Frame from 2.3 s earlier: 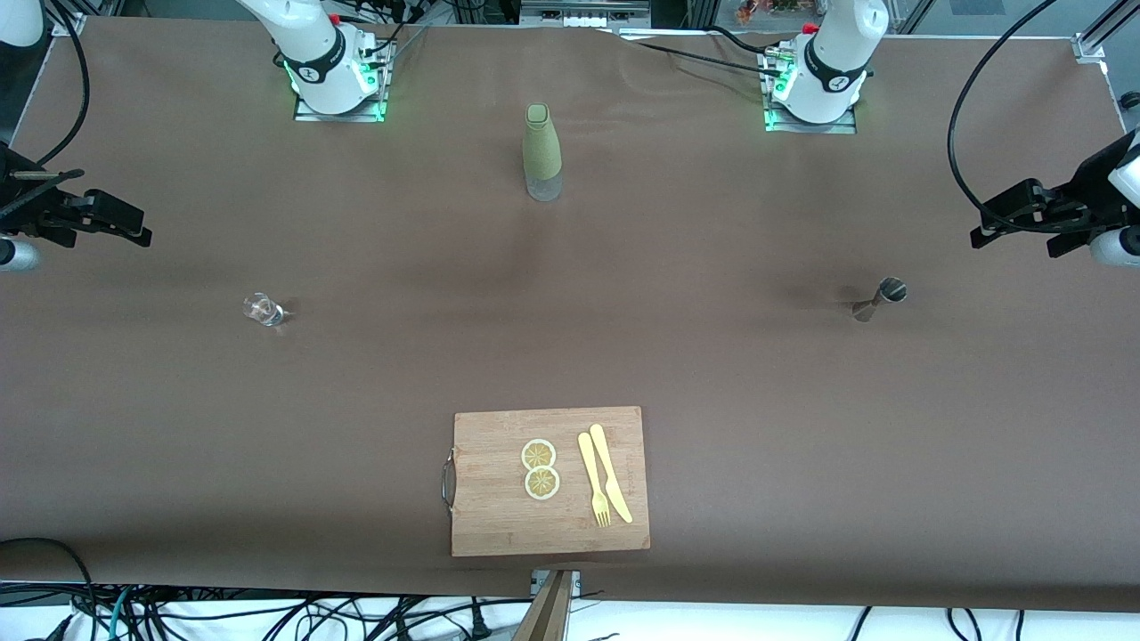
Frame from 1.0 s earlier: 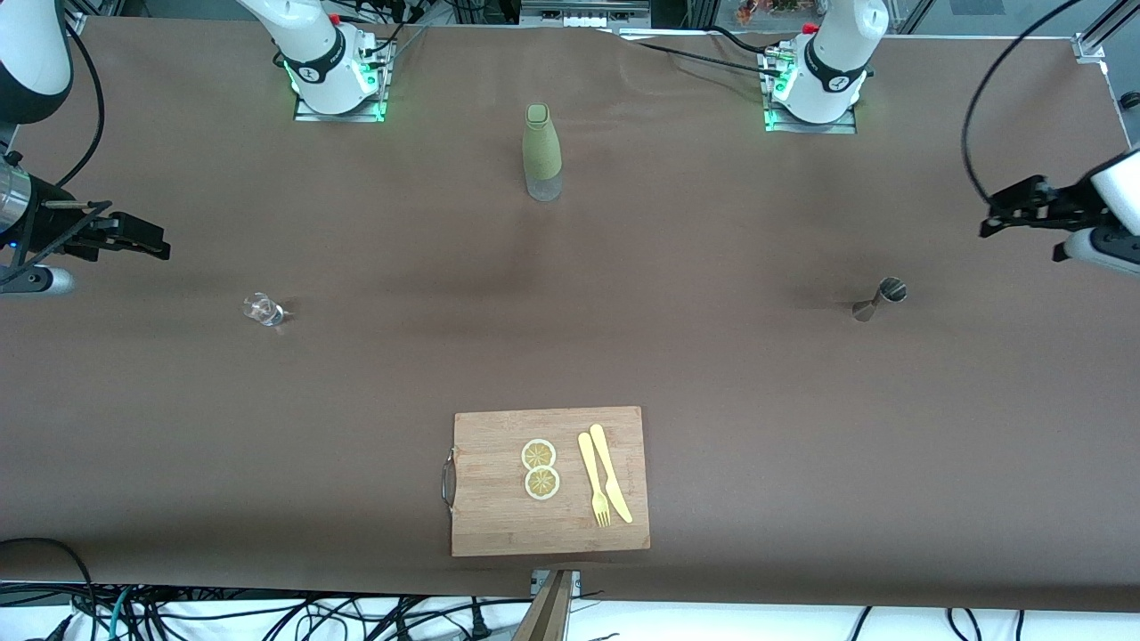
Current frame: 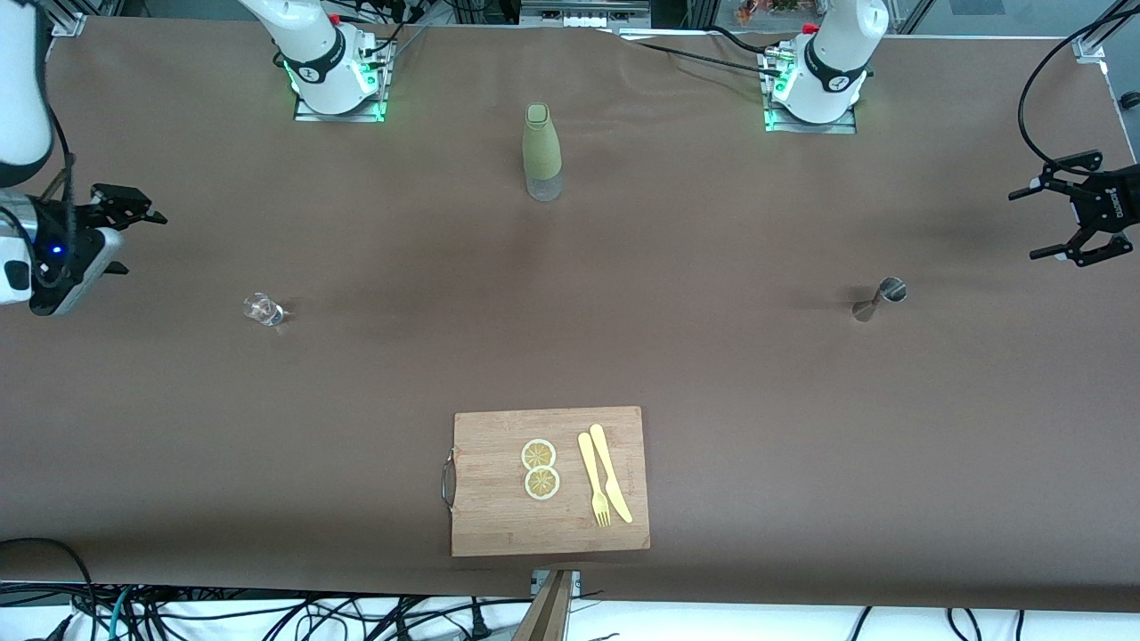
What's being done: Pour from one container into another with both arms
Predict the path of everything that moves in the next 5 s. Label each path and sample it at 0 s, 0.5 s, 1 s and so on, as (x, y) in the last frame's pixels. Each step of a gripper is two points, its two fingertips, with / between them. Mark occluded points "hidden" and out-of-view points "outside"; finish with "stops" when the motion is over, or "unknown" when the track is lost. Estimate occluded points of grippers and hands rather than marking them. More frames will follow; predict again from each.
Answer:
metal jigger: (880, 299) (880, 299) (880, 299) (880, 299) (880, 299) (880, 299) (880, 299) (880, 299) (881, 299) (881, 299) (853, 303)
robot's left gripper: (1009, 201)/(1029, 255) (1000, 199)/(1024, 250) (929, 234)/(947, 281) (884, 250)/(898, 294) (901, 242)/(917, 286) (893, 255)/(907, 298) (881, 275)/(894, 318) (875, 278)/(887, 321) (871, 280)/(882, 322) (868, 294)/(872, 311) (865, 299)/(867, 309)
robot's right gripper: (124, 268)/(160, 221) (152, 295)/(166, 244) (185, 327)/(196, 279) (221, 336)/(235, 292) (245, 330)/(262, 288) (256, 328)/(274, 286) (262, 332)/(281, 291) (274, 331)/(287, 303) (283, 326)/(290, 310) (285, 321)/(287, 315) (286, 325)/(289, 319)

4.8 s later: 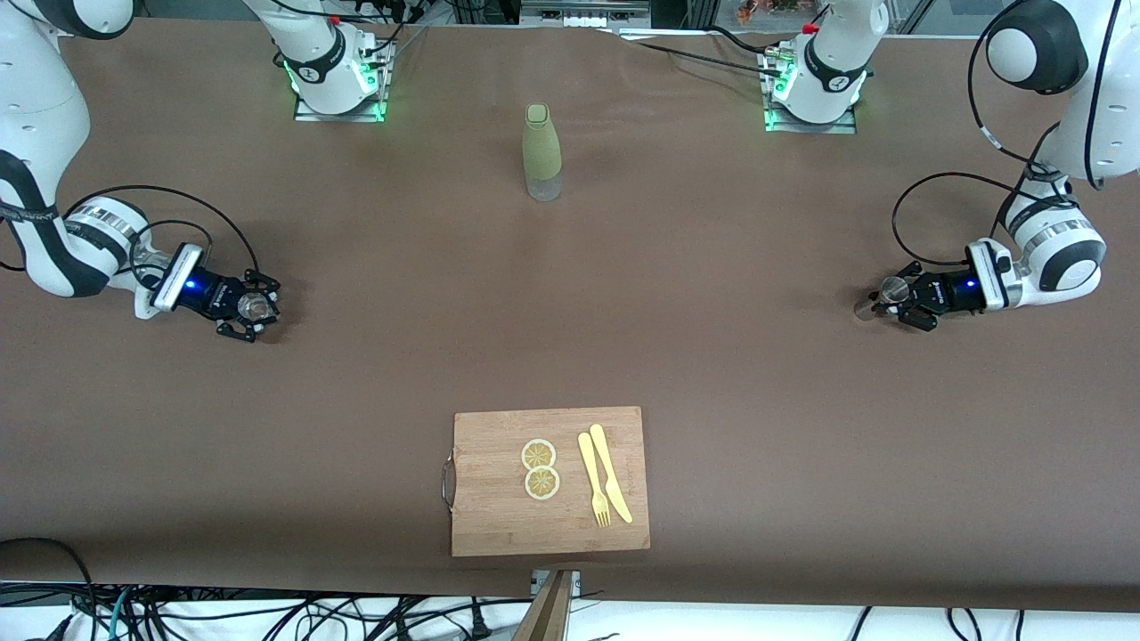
small clear glass: (258, 310) (303, 321) (348, 333) (418, 330) (481, 328) (508, 327) (517, 324) stops
metal jigger: (882, 299) (799, 312) (716, 324) (651, 326) (592, 328) (566, 328) (553, 332) stops
robot's left gripper: (870, 299)/(872, 309) (824, 311)/(825, 321) (708, 320)/(707, 330) (642, 327)/(642, 338) (583, 323)/(583, 334) (557, 327)/(558, 337) (544, 329)/(545, 340) stops
robot's right gripper: (284, 322)/(287, 317) (314, 328)/(316, 322) (380, 338)/(381, 332) (447, 329)/(446, 321) (517, 329)/(516, 322) (537, 331)/(537, 324) (545, 327)/(543, 320) (537, 331)/(536, 324) stops

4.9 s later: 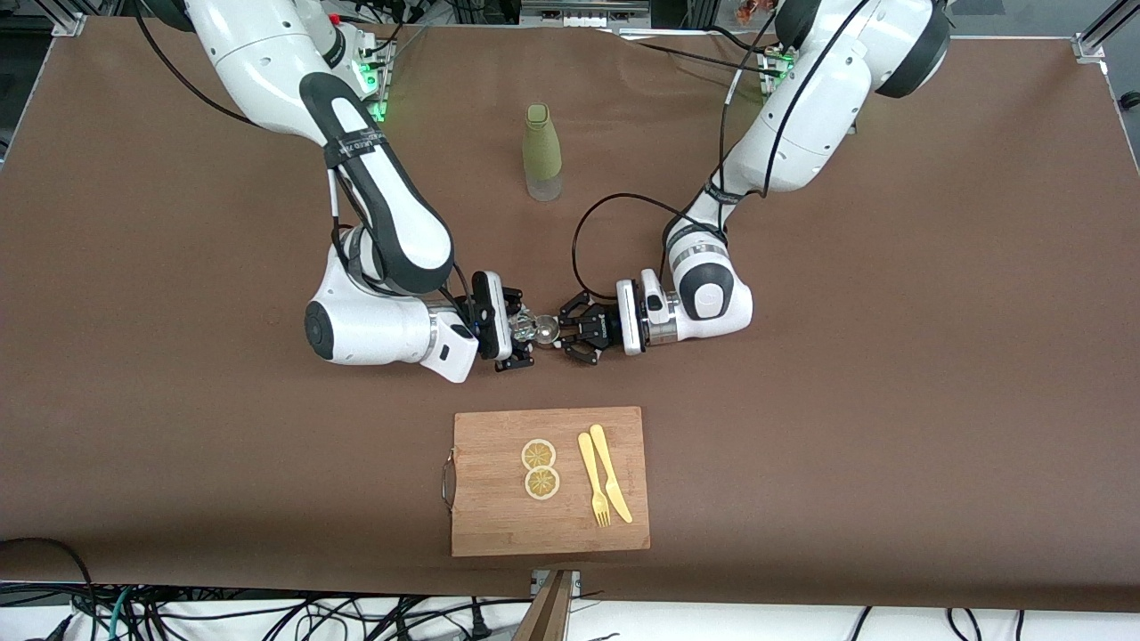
small clear glass: (524, 328) (527, 329) (529, 329) (528, 329) (523, 328) (489, 328) (401, 330) (333, 324) (314, 324) stops
metal jigger: (547, 333) (547, 333) (547, 334) (547, 337) (549, 340) (563, 349) (622, 352) (726, 332) (824, 302) (856, 286) (853, 281)
robot's left gripper: (537, 331)/(538, 342) (537, 331)/(538, 342) (536, 333)/(538, 343) (537, 335)/(538, 346) (537, 336)/(539, 347) (553, 352)/(555, 363) (611, 358)/(613, 369) (722, 332)/(723, 343) (816, 302)/(817, 312) (849, 285)/(850, 295) (843, 282)/(844, 292)
robot's right gripper: (539, 334)/(537, 327) (540, 335)/(539, 328) (539, 337)/(538, 330) (539, 337)/(538, 330) (546, 336)/(545, 329) (516, 333)/(515, 325) (426, 333)/(424, 325) (364, 324)/(362, 317) (345, 325)/(344, 319) stops

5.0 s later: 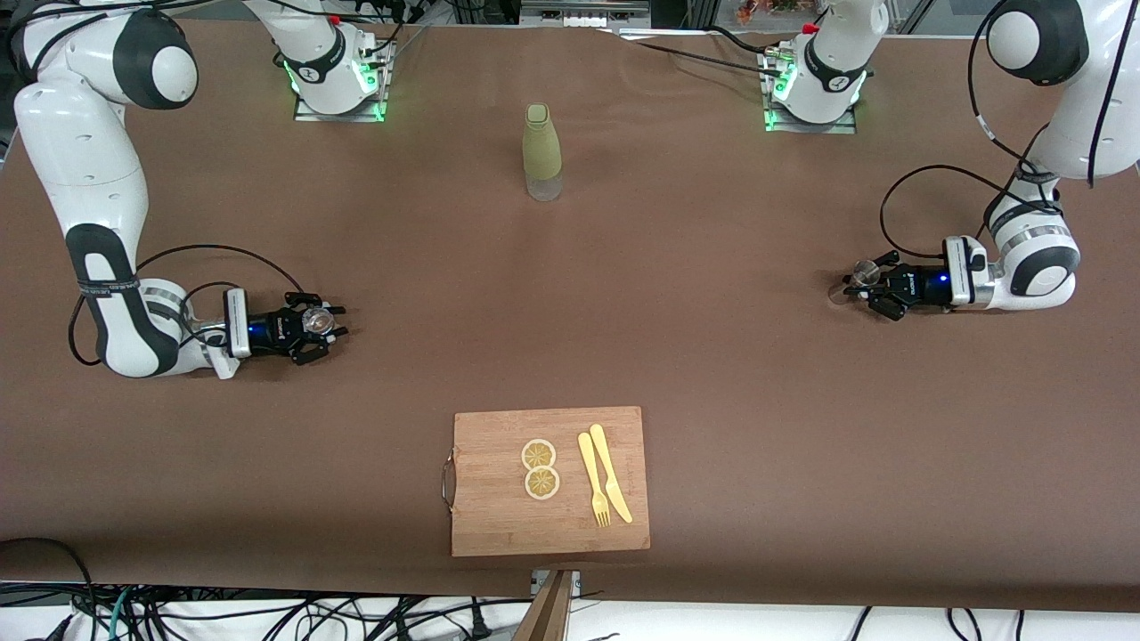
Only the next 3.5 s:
robot's left gripper: (843, 282)/(844, 292) (859, 279)/(863, 316) (925, 289)/(925, 334) (986, 283)/(998, 325) (973, 262)/(1011, 284) (929, 210)/(988, 222) (926, 186)/(990, 201) (920, 196)/(987, 206)
robot's right gripper: (348, 328)/(345, 311) (329, 341)/(324, 299) (286, 337)/(280, 293) (229, 334)/(224, 285) (188, 318)/(192, 269) (145, 287)/(173, 246) (112, 249)/(173, 237) (53, 237)/(122, 239)

